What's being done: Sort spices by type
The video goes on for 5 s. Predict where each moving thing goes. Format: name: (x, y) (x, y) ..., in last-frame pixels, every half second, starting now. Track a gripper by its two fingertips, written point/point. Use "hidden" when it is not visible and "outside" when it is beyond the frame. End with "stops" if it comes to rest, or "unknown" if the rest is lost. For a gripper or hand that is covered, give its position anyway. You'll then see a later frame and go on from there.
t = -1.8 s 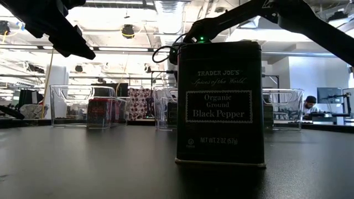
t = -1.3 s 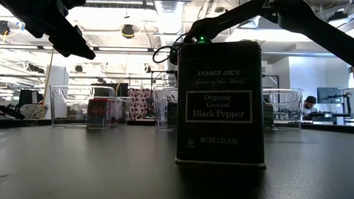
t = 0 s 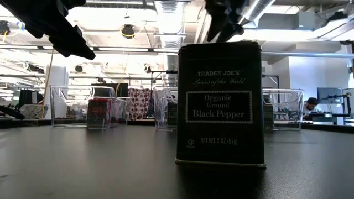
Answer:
robot's left gripper: (92, 55)/(83, 44) (111, 45)/(104, 35) (157, 24)/(156, 10) (220, 14)/outside (243, 11)/outside (241, 15)/outside (239, 16)/outside outside (245, 45)/(261, 6) (215, 74)/(216, 53) (214, 79)/(217, 62)
robot's right gripper: (207, 47)/(214, 54) (274, 39)/(284, 52) (335, 35)/(334, 52) outside outside outside outside outside stops

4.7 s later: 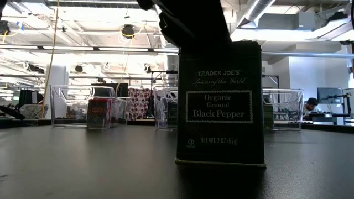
dark green black pepper tin: (220, 104) (220, 104) (217, 99) (207, 86) (198, 72) (187, 74) (174, 98) (174, 108) (173, 110) stops
robot's left gripper: (218, 73)/(222, 54) (215, 78)/(218, 62) (216, 77)/(218, 67) (236, 32)/(241, 22) (212, 31)/(213, 27) (183, 73)/(182, 71) (175, 89)/(174, 88) (174, 99)/(173, 99) (175, 105)/(175, 105) stops
robot's right gripper: outside outside outside outside outside (323, 65)/(325, 76) (295, 73)/(304, 81) (287, 75)/(298, 82) stops

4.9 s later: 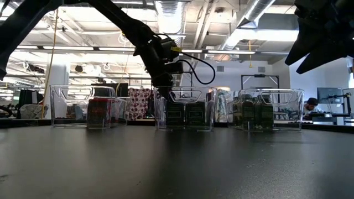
robot's left gripper: (175, 105)/(175, 105) (175, 105)/(175, 105) (175, 105)/(175, 105) (173, 105)/(174, 106) (172, 104)/(173, 106) (178, 78)/(181, 77) (185, 56)/(188, 49) (173, 47)/(175, 35) (168, 30)/(169, 11) (170, 25)/(172, 5) (172, 26)/(175, 7)
robot's right gripper: (284, 75)/(296, 82) (284, 74)/(295, 82) (284, 74)/(295, 82) (284, 74)/(295, 82) (283, 74)/(295, 82) (282, 72)/(294, 81) (287, 72)/(300, 85) (301, 66)/(322, 89) outside outside outside

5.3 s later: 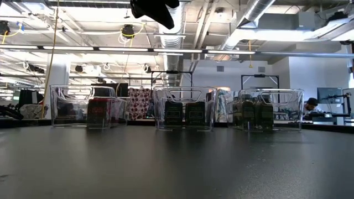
red smoked paprika tin: hidden hidden hidden (339, 4) (264, 48) (249, 70) (234, 93) (220, 112) stops
robot's left gripper: (172, 26)/(175, 7) (172, 26)/(175, 7) (169, 26)/(171, 6) (150, 24)/(144, 7) (119, 34)/(110, 16) (116, 47)/(105, 34) (113, 59)/(103, 49) (114, 60)/(104, 51) (114, 60)/(107, 50) (145, 47)/(142, 32) (189, 53)/(188, 42)
robot's right gripper: outside outside outside outside (276, 45)/(287, 58) (220, 78)/(223, 85) (227, 98)/(224, 101) (222, 96)/(221, 99) (206, 32)/(216, 35) (233, 4)/(247, 16) (297, 30)/(309, 49)

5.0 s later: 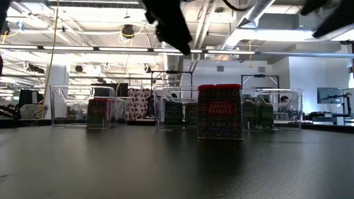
red smoked paprika tin: (220, 112) (220, 112) (220, 112) (220, 112) (220, 112) (220, 112) (220, 112) (221, 112) (221, 112) (229, 99) (201, 37)
robot's left gripper: (189, 53)/(188, 42) (223, 75)/(226, 67) (231, 71)/(238, 61) (230, 73)/(240, 61) (221, 86)/(231, 76) (224, 84)/(226, 77) (222, 94)/(224, 90) (221, 100)/(225, 97) (220, 101)/(223, 97) (222, 95)/(227, 90) (213, 22)/(214, 14)
robot's right gripper: (297, 30)/(309, 49) (336, 40)/(342, 62) outside outside outside outside outside outside outside outside (353, 37)/outside

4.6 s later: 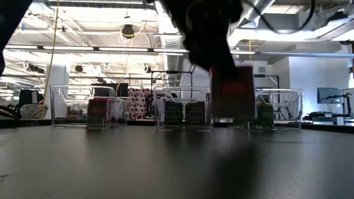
red smoked paprika tin: (233, 93) (192, 23) (111, 52) (92, 85) (90, 100) (91, 107) (90, 110) (89, 111) stops
robot's left gripper: (229, 83)/(234, 77) (195, 16)/(193, 8) (114, 44)/(110, 43) (95, 75)/(88, 74) (93, 94)/(85, 95) (97, 100)/(90, 100) (95, 102)/(89, 102) stops
robot's right gripper: outside (344, 40)/(348, 63) (296, 54)/(310, 70) (266, 62)/(285, 76) (254, 59)/(273, 74) stops

